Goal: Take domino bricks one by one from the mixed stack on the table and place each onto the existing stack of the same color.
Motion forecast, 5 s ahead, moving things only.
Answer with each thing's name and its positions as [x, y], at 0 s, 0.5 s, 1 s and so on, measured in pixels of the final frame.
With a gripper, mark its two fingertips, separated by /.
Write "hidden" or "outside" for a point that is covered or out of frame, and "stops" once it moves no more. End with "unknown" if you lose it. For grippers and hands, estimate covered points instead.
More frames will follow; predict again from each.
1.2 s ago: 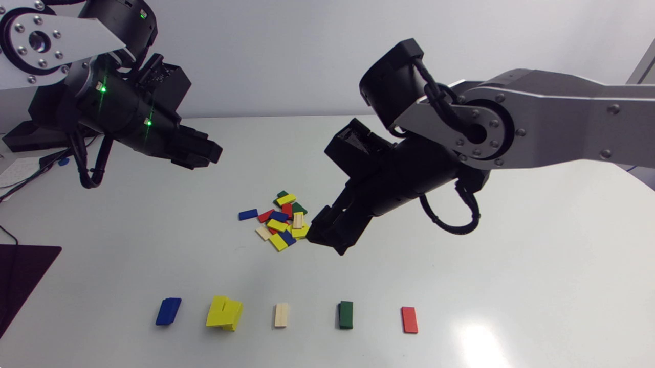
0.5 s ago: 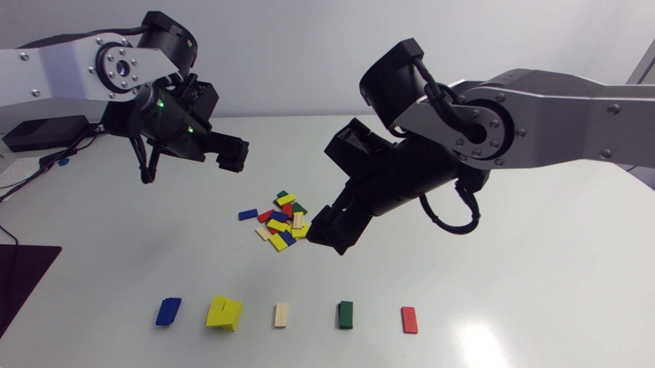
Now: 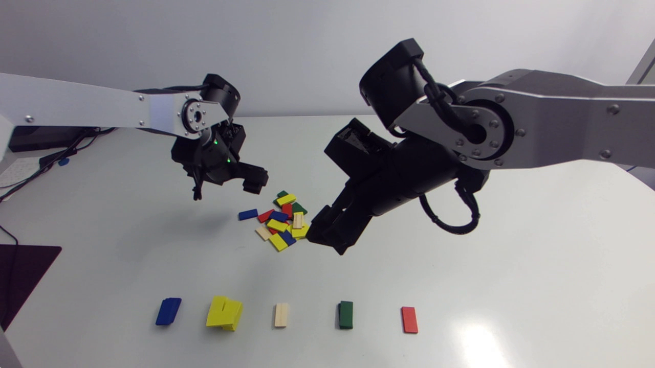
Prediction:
blue domino brick: [248, 215] [248, 215] [247, 215] [246, 216] [238, 219] [234, 221] [233, 221] [233, 221] [233, 221] hidden hidden
robot's left gripper: [221, 184]/[256, 195] [228, 204]/[261, 214] [231, 202]/[264, 213] [223, 202]/[256, 212] [217, 208]/[250, 218] [213, 218]/[247, 229] [216, 214]/[248, 223] [213, 214]/[244, 222] [220, 212]/[247, 223] [220, 221]/[246, 231] [225, 222]/[239, 227]

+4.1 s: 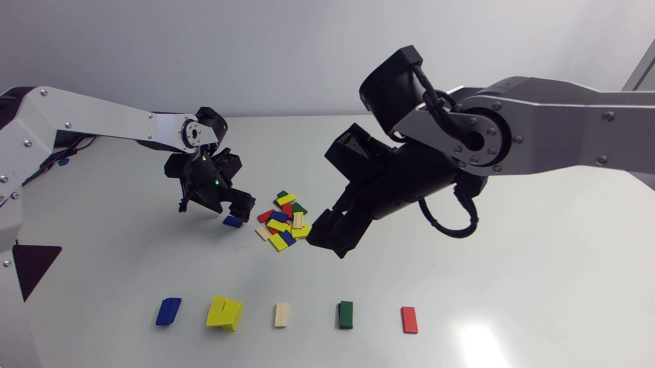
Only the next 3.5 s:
blue domino brick: [233, 221] hidden hidden hidden hidden [159, 308] stops
robot's left gripper: [220, 214]/[247, 225] [221, 221]/[244, 231] [225, 221]/[239, 227] [203, 191]/[216, 200] [159, 249]/[161, 267] [156, 295]/[150, 319] [165, 296]/[158, 320] [165, 303]/[158, 327]

